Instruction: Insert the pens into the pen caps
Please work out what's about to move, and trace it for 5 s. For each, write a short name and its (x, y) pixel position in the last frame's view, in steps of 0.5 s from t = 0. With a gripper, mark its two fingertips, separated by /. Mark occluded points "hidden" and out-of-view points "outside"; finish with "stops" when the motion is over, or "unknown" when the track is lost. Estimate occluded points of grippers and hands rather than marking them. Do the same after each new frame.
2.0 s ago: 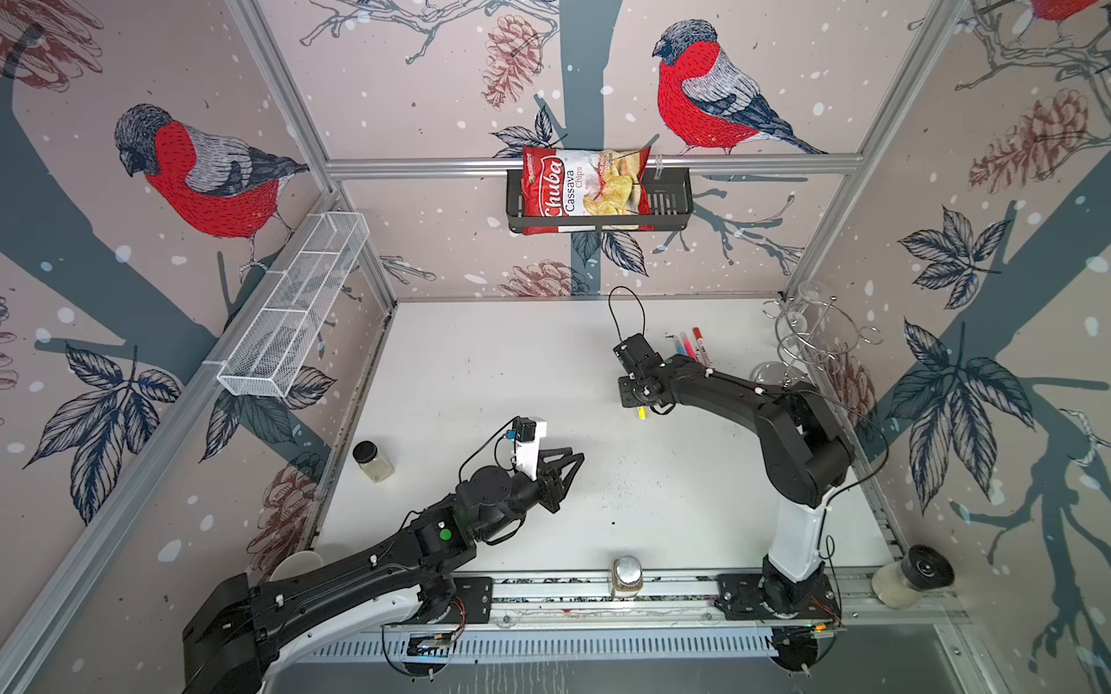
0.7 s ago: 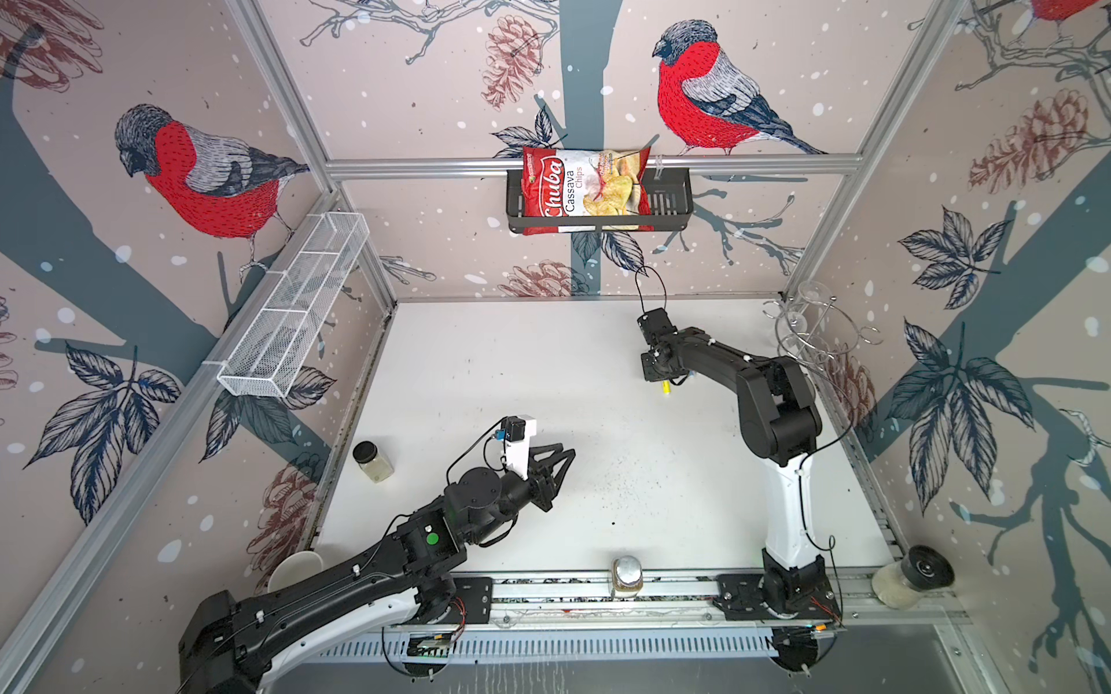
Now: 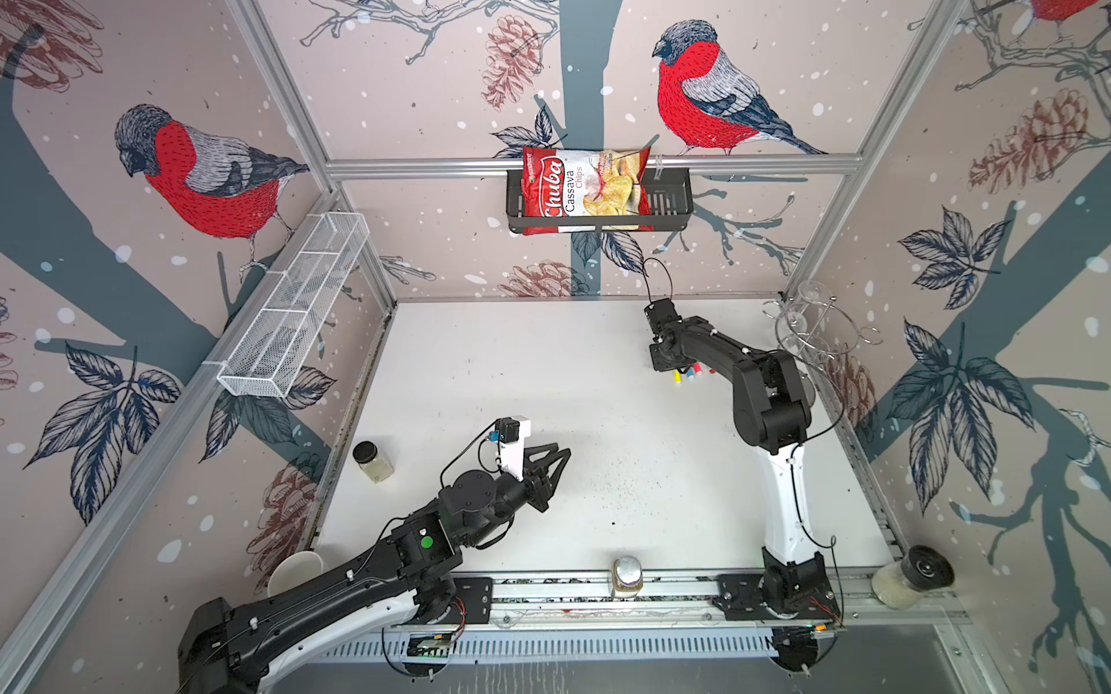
robot's left gripper: (558, 446)/(569, 451) (555, 442)/(566, 448) (553, 442)/(564, 448) (550, 443)/(562, 449) (547, 442)/(559, 448) (547, 442)/(559, 448) (528, 427)/(546, 434) (509, 411)/(533, 416) (497, 402)/(527, 407) (466, 401)/(517, 405) (440, 419)/(493, 413)
robot's right gripper: (670, 362)/(676, 361) (677, 358)/(683, 357) (676, 357)/(685, 355) (676, 356)/(685, 354) (683, 358)/(691, 356) (679, 349)/(688, 346) (671, 333)/(683, 331) (668, 323)/(687, 320) (687, 318)/(713, 315) (705, 338)/(752, 336) (726, 364)/(776, 371)

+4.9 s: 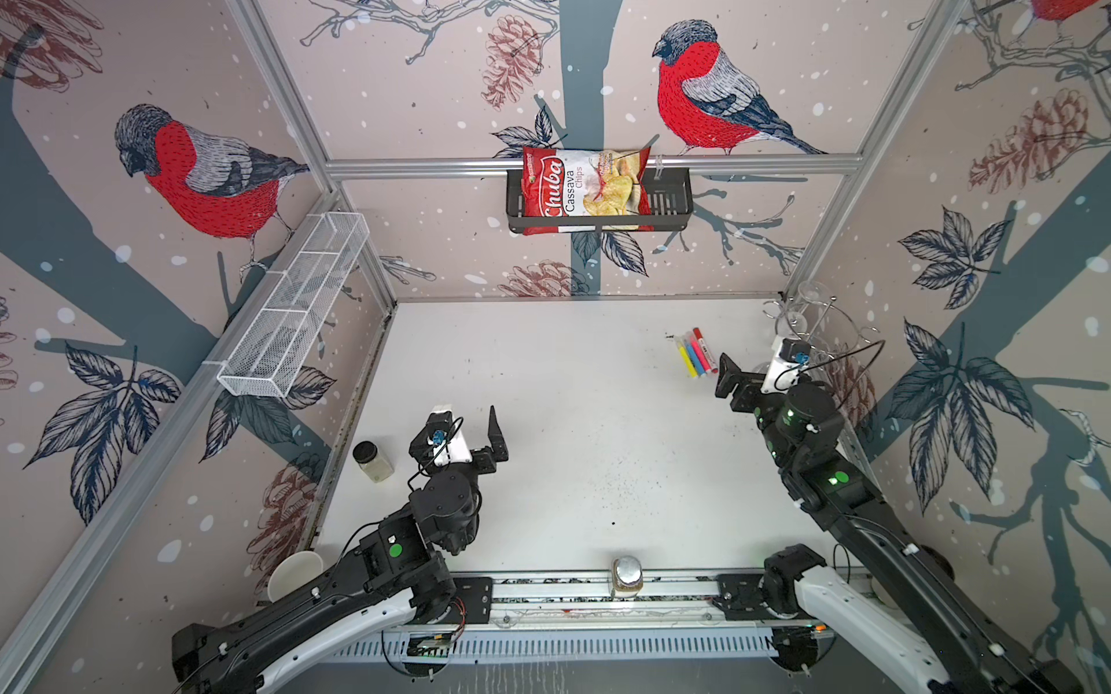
robot's left gripper: (439, 415)/(493, 409) (438, 428)/(491, 421) (430, 435)/(480, 425) (423, 443)/(471, 432) (419, 450)/(467, 436) (411, 444)/(459, 427) (405, 440)/(453, 421) (399, 438)/(447, 416) (392, 435)/(440, 411) (388, 431)/(436, 407) (387, 428)/(433, 403)
robot's right gripper: (723, 356)/(773, 361) (731, 387)/(781, 395) (736, 406)/(784, 418) (746, 421)/(794, 439) (748, 424)/(796, 442) (757, 416)/(805, 437) (763, 407)/(811, 429) (779, 399)/(825, 425) (785, 393)/(832, 420) (788, 388)/(834, 414) (775, 386)/(820, 410)

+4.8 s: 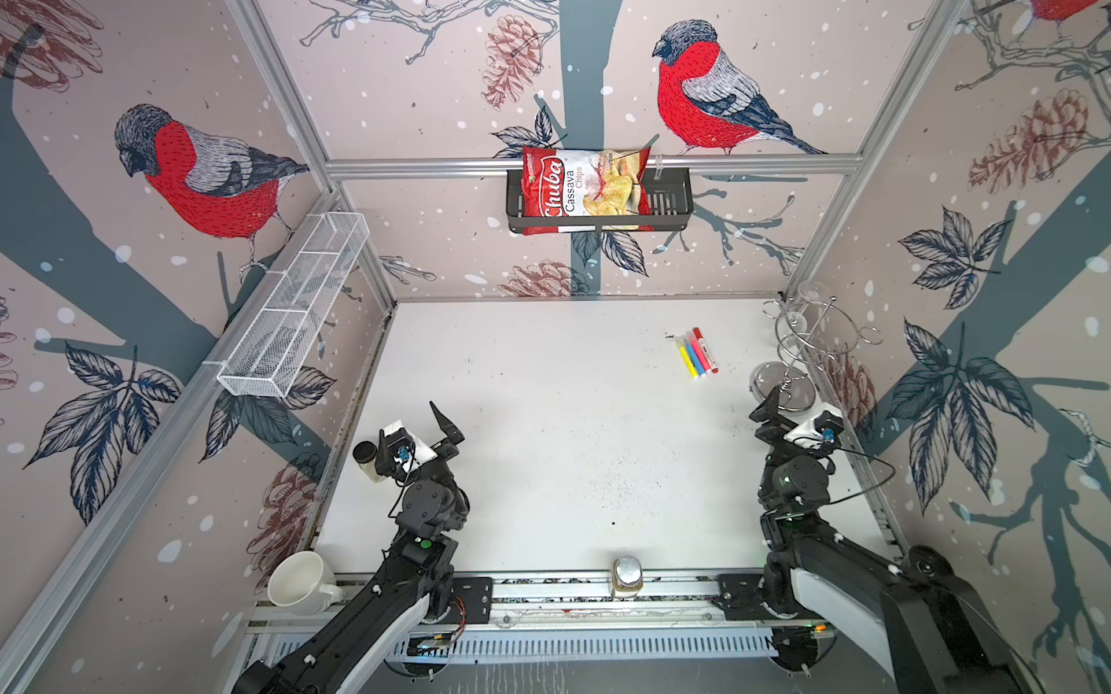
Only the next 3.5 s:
robot's left gripper: (385, 430)/(432, 404) (392, 425)/(438, 402) (387, 420)/(431, 396) (397, 421)/(441, 401) (403, 418)/(448, 401) (422, 416)/(466, 408) (431, 413)/(476, 411) (424, 392)/(469, 386)
robot's right gripper: (778, 388)/(824, 412) (763, 392)/(808, 413) (743, 398)/(790, 411) (735, 402)/(782, 411) (747, 385)/(793, 399) (748, 383)/(793, 397) (741, 389)/(785, 401) (755, 380)/(799, 397)

